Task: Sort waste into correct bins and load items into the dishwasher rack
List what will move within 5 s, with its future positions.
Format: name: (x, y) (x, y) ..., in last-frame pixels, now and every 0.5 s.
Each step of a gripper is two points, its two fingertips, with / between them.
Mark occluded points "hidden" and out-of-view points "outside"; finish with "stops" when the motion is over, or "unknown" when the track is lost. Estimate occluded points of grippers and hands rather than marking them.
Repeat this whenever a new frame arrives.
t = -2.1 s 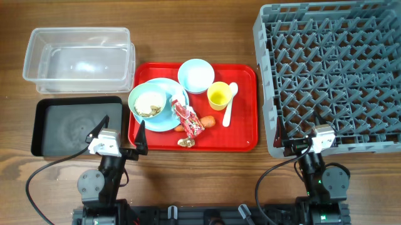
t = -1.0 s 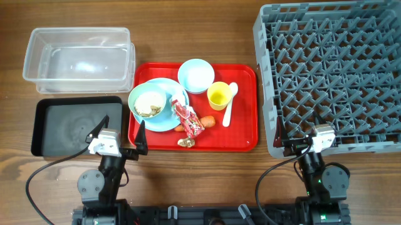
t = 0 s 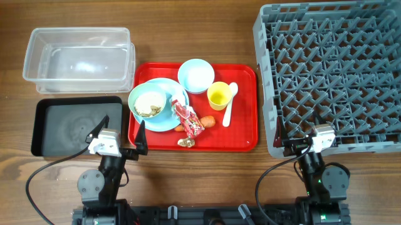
red snack wrapper: (187, 119) (187, 119) (187, 119) (187, 119) (187, 119) (187, 119) (187, 119) (187, 119) (190, 120) (175, 95) (133, 63)
robot's left gripper: (109, 117)/(142, 121) (109, 117)/(142, 121) (109, 117)/(142, 121) (109, 118)/(140, 117) (114, 101)/(145, 96) (156, 105)/(185, 105) (166, 115)/(193, 110) (179, 116)/(190, 113) (185, 114)/(186, 114) (180, 101)/(180, 101) (107, 46)/(107, 46)
robot's right gripper: (278, 117)/(309, 113) (278, 117)/(309, 113) (278, 117)/(308, 114) (282, 115)/(313, 112) (281, 106)/(312, 110) stops

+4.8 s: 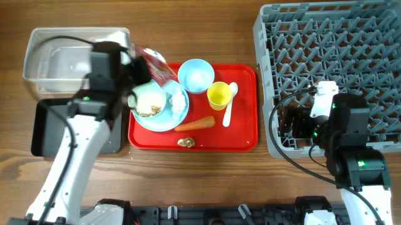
red snack wrapper: (156, 65) (107, 60) hidden (111, 63) stops
crumpled white napkin: (178, 103) (178, 103) (178, 103) (178, 103) hidden hidden hidden hidden hidden hidden (109, 79)
robot's left gripper: (143, 61)/(143, 61) (90, 51)/(94, 48) (124, 72)/(139, 65) (171, 102)/(188, 100) (171, 105)/(186, 105) (177, 106)/(178, 106) (176, 90)/(176, 90) (114, 54)/(114, 54) (89, 59)/(99, 52) (162, 66)/(174, 64) (196, 76)/(209, 77)

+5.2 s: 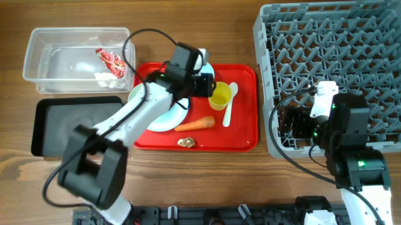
yellow cup: (219, 96) (218, 97) (216, 82) (223, 74) (235, 76) (242, 77) (246, 76) (262, 78) (325, 92) (374, 104) (370, 108)
robot's left gripper: (203, 84)/(216, 85) (211, 93)/(211, 93) (202, 73)/(202, 73) (210, 74)/(210, 74) (226, 78)/(226, 78) (228, 80)/(228, 79) (226, 81)/(230, 76) (191, 90)/(202, 83) (143, 81)/(158, 75) (140, 83)/(156, 77) (140, 83)/(156, 77)
robot's right gripper: (279, 108)/(311, 112) (279, 108)/(311, 112) (274, 93)/(303, 98) (240, 93)/(253, 84) (239, 95)/(250, 84) (241, 92)/(248, 84) (242, 89)/(250, 83) (257, 92)/(272, 93) (327, 81)/(346, 93) (370, 103)/(385, 121) (364, 99)/(381, 122)

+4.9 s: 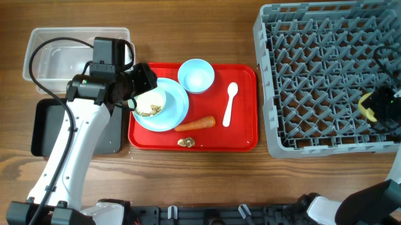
yellow cup: (372, 107) (362, 111) stops
robot's right gripper: (366, 101)/(382, 121) (359, 91)/(376, 116) (304, 73)/(323, 88) (237, 78)/(263, 79) (220, 86)/(244, 90) (224, 91)/(241, 95) (228, 90)/(240, 93) (227, 88)/(239, 91) (226, 89)/(240, 92) (229, 90)/(239, 92) (230, 92)/(239, 94)

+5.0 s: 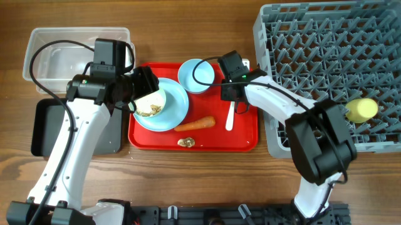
white plastic spoon: (232, 107) (253, 93) (286, 98) (281, 110) stops
light blue bowl: (196, 76) (196, 76) (196, 76) (196, 76) (196, 76) (196, 76) (212, 69) (253, 52) (318, 38) (380, 35) hidden
robot's right gripper: (230, 92)/(239, 94) (252, 73)/(263, 74) (278, 81)/(288, 81) (270, 87)/(284, 87) (247, 59)/(264, 59) (204, 71)/(221, 71) (214, 82)/(216, 82) (256, 60)/(256, 60) (348, 38)/(349, 39) outside outside

